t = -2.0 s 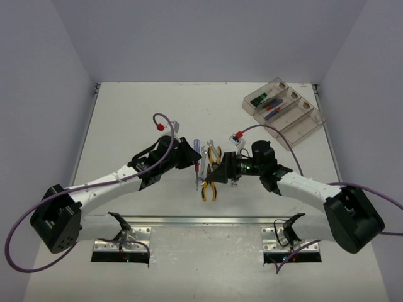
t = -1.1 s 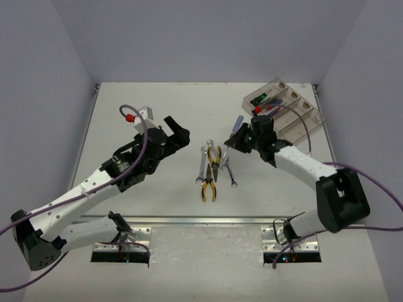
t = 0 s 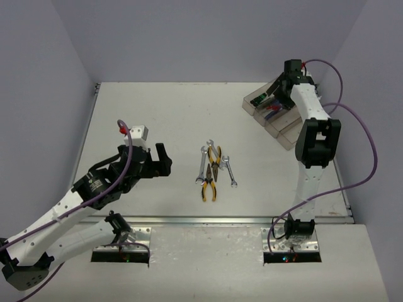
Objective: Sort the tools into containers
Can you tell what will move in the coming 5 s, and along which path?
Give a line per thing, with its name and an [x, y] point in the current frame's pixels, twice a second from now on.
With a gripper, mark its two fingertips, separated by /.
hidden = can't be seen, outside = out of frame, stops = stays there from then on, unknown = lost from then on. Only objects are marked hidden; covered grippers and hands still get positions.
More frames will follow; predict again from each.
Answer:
small silver wrench: [230, 171] [230, 171] [230, 171] [230, 171] [230, 171] [232, 171] [246, 158] [283, 117] [292, 109] [286, 119] [285, 120]
robot's left gripper: [146, 160]/[170, 161] [133, 156]/[158, 155] [128, 156]/[153, 152] [129, 156]/[154, 153] [130, 156]/[154, 153] [129, 156]/[153, 153] [128, 156]/[153, 153] [129, 156]/[153, 153] [129, 156]/[154, 153] [132, 156]/[157, 154] [161, 160]/[183, 160]
robot's right gripper: [271, 96]/[283, 106] [262, 103]/[276, 110] [217, 158]/[228, 155] [225, 172]/[232, 170] [229, 169]/[231, 169] [232, 169]/[232, 169] [245, 157]/[245, 157] [284, 115]/[284, 115] [295, 107]/[295, 107] [285, 102]/[295, 112] [236, 145]/[251, 146]

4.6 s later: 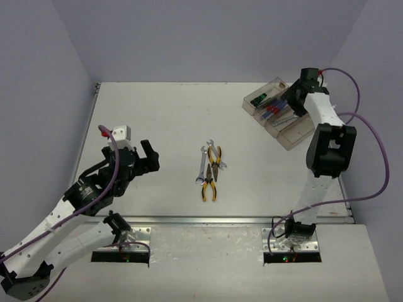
large silver wrench: [202, 165] [202, 165] [202, 165] [202, 165] [200, 164] [189, 163] [191, 158] [202, 160] [213, 157] [283, 121] [288, 118]
robot's left gripper: [133, 156]/[157, 154] [167, 162]/[189, 163] [192, 159]/[204, 161] [199, 163]/[204, 164] [200, 162]/[201, 163] [188, 163]/[189, 163] [188, 157]/[189, 157] [199, 159]/[200, 159] [190, 155]/[211, 150] [143, 151]/[168, 147] [140, 160]/[165, 159]
robot's right gripper: [283, 101]/[293, 111] [239, 154]/[254, 155] [244, 172]/[258, 172] [244, 173]/[257, 172] [240, 176]/[253, 174] [228, 183]/[241, 181] [213, 187]/[223, 184] [197, 180]/[203, 178] [203, 172]/[203, 172] [269, 125]/[269, 125] [285, 119]/[285, 119]

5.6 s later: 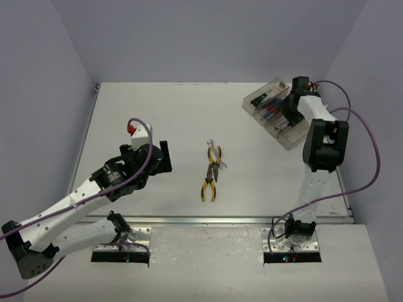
medium silver wrench: [217, 154] [217, 154] [217, 154] [217, 154] [215, 151] [196, 139] [171, 129] [170, 130] [170, 130] [169, 132] [183, 141]
yellow-handled pliers: [215, 162] [215, 162] [215, 162] [215, 162] [213, 161] [208, 160] [204, 160] stops
robot's left gripper: [141, 159]/[166, 158] [167, 162]/[190, 162] [205, 142]/[218, 139] [206, 146]/[213, 144] [210, 146]/[213, 145] [192, 130]/[192, 129] [161, 125]/[168, 122] [165, 132]/[172, 129] [168, 132]/[170, 131] [170, 135]/[171, 134] [185, 153]/[186, 153]
robot's right gripper: [279, 114]/[288, 123] [265, 99]/[278, 106] [257, 149]/[273, 153] [257, 147]/[272, 150] [256, 147]/[271, 151] [256, 147]/[271, 150] [255, 147]/[270, 150] [254, 147]/[269, 150] [254, 147]/[268, 150] [242, 152]/[257, 153] [210, 167]/[221, 166]

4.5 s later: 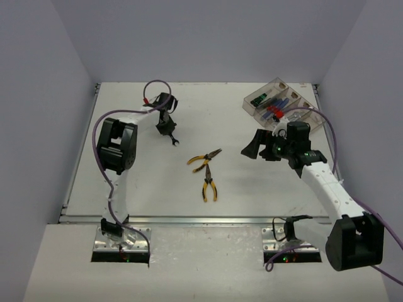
medium silver wrench: [169, 132] [184, 142] [196, 150] [203, 150] [261, 128] [285, 118] stops
yellow-handled pliers: [210, 184] [209, 184] [208, 184] [208, 184] [208, 184] [208, 184] [208, 184] [208, 184] [208, 184] [208, 184] [233, 160]
robot's left gripper: [170, 135]/[171, 134] [185, 154]/[186, 153] [196, 150]/[197, 150] [205, 151]/[206, 151] [167, 142]/[189, 137] [140, 157]/[165, 156] [138, 156]/[162, 155] [130, 154]/[154, 150] stops
robot's right gripper: [242, 152]/[257, 153] [210, 167]/[221, 166] [197, 161]/[205, 161] [197, 165]/[197, 165] [238, 138]/[238, 138] [283, 114]/[283, 114] [281, 115]/[288, 121] [238, 110]/[252, 112] [205, 182]/[220, 178] [210, 190]/[216, 189] [229, 177]/[229, 177]

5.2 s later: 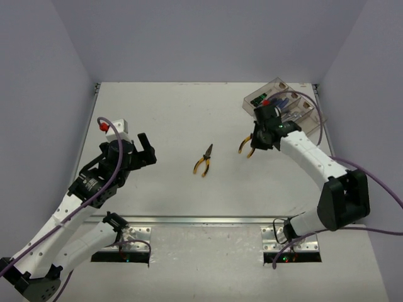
yellow-handled pliers: [253, 141] [300, 132] [305, 125] [301, 132] hidden hidden hidden [300, 133] stops
yellow-handled pliers: [204, 161] [204, 161] [204, 161] [204, 161] [204, 161] [204, 161] [204, 155] [207, 149] [215, 153] [227, 150] [294, 129]
robot's left gripper: [127, 153]/[152, 149] [129, 154]/[153, 150] [129, 154]/[153, 150] [129, 154]/[153, 150] [159, 156]/[181, 155] [187, 161]/[200, 163] [198, 160]/[198, 160] [202, 159]/[202, 159] [211, 163]/[212, 163] [195, 162]/[214, 161] [155, 152]/[178, 149]
robot's right gripper: [255, 146]/[255, 146] [307, 131]/[307, 131] [309, 128]/[309, 128] [303, 124]/[313, 128] [260, 114]/[279, 117] [251, 153]/[269, 152] [246, 154]/[266, 152] [223, 171]/[235, 170] [212, 171]/[220, 170] [219, 163]/[220, 163] [287, 130]/[288, 131]

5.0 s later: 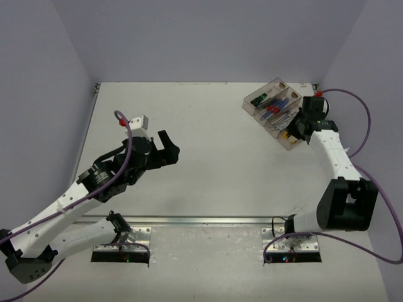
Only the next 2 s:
robot's left gripper: [155, 152]/[178, 149] [146, 159]/[170, 159] [145, 158]/[170, 158] [127, 155]/[153, 151] [116, 147]/[141, 143]
robot's right gripper: [287, 130]/[288, 131] [297, 123]/[298, 124] [291, 118]/[306, 129] [262, 128]/[286, 128] [274, 157]/[298, 157]

